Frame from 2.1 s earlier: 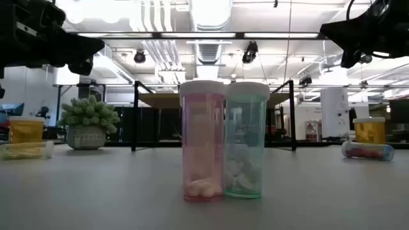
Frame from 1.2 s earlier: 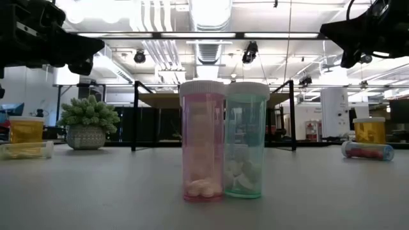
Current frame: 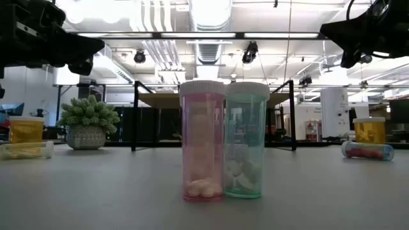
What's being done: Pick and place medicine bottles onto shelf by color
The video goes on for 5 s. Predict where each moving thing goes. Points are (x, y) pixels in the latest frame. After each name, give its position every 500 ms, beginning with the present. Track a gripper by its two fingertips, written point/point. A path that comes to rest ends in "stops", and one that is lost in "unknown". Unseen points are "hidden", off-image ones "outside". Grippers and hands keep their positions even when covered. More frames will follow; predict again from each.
robot's right gripper: (313, 44)/(313, 44) (313, 42)/(313, 42) (313, 38)/(313, 38) (318, 19)/(318, 19) outside (296, 8)/(297, 12) (332, 41)/(340, 44) (347, 71)/(355, 72) (355, 92)/(365, 92) (353, 105)/(371, 105) (352, 112)/(380, 113)

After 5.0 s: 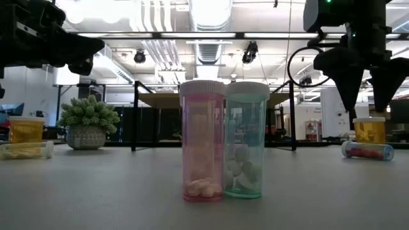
amber pill bottle with white cap: (370, 135) (370, 135) (370, 135) (369, 135) (369, 135) (369, 135) (368, 135) (367, 135) (368, 135) (351, 119) (320, 92)
robot's right gripper: (352, 112)/(380, 113) (358, 125)/(386, 126) (358, 134)/(380, 135) (354, 127)/(371, 130) (359, 128)/(377, 130) (359, 129)/(376, 130) (348, 116)/(364, 118) (354, 122)/(369, 123) (357, 129)/(371, 130) (352, 123)/(365, 124) (311, 83)/(322, 88)

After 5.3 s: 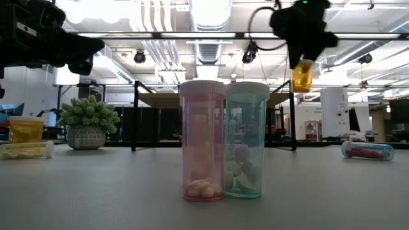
amber pill bottle with white cap: (302, 76) (268, 77) (255, 83) (253, 86) hidden hidden hidden hidden hidden hidden hidden
robot's right gripper: (292, 69)/(300, 72) (260, 73)/(268, 74) (249, 82)/(257, 82) (247, 85)/(254, 85) (247, 88)/(254, 88) (249, 89)/(257, 89) (249, 86)/(260, 87) (259, 69)/(271, 71) (291, 63)/(309, 65) (338, 85)/(362, 85) (355, 117)/(377, 116)

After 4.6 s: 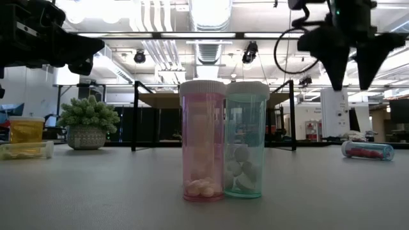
blue bottle of red pills: (367, 151) (367, 151) (367, 151) (367, 151) (368, 151) (366, 151) (347, 134) (290, 94) (243, 75) (217, 70) (216, 62)
robot's left gripper: (104, 51)/(104, 51) (104, 51)/(104, 51) (104, 51)/(104, 51) (104, 51)/(104, 51) (104, 51)/(104, 51) (104, 51)/(104, 51) (104, 51)/(104, 51) (104, 51)/(104, 51) outside outside outside
robot's right gripper: (340, 94)/(363, 94) (357, 119)/(378, 118) (362, 138)/(379, 138) (357, 154)/(373, 156) (355, 154)/(363, 156) (351, 152)/(356, 154) (344, 142)/(348, 144) (267, 80)/(270, 84) (235, 80)/(239, 83) (207, 65)/(212, 68) (210, 59)/(214, 63)

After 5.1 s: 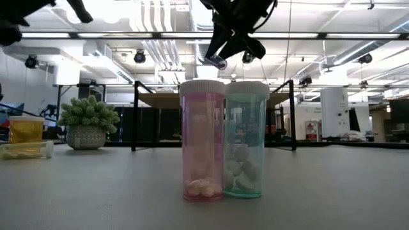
blue bottle of red pills: (216, 61) (218, 49) (214, 36) (210, 23) (203, 12) (197, 2) (190, 0) hidden hidden hidden hidden
robot's left gripper: outside outside outside (183, 7)/(183, 7) (185, 6)/outside (184, 6)/outside outside outside outside outside (200, 3)/outside
robot's right gripper: (209, 56)/(214, 60) (212, 45)/(216, 49) (208, 37)/(212, 41) (204, 20)/(207, 25) (199, 3)/(202, 8) outside outside outside outside outside outside

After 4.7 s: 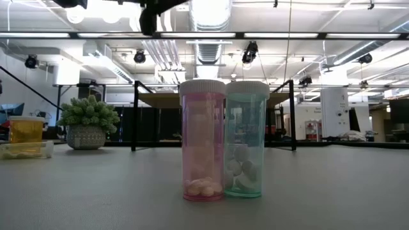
blue bottle of red pills: hidden hidden hidden hidden hidden hidden (228, 21) (244, 48) (258, 70) (262, 80) (263, 87)
robot's left gripper: outside outside outside outside outside (211, 1)/outside (210, 16)/outside (198, 6)/outside outside outside outside
robot's right gripper: outside outside outside outside outside outside (222, 9)/(224, 17) (247, 52)/(250, 53) (255, 64)/(258, 65) (258, 71)/(262, 71) (258, 80)/(262, 80)

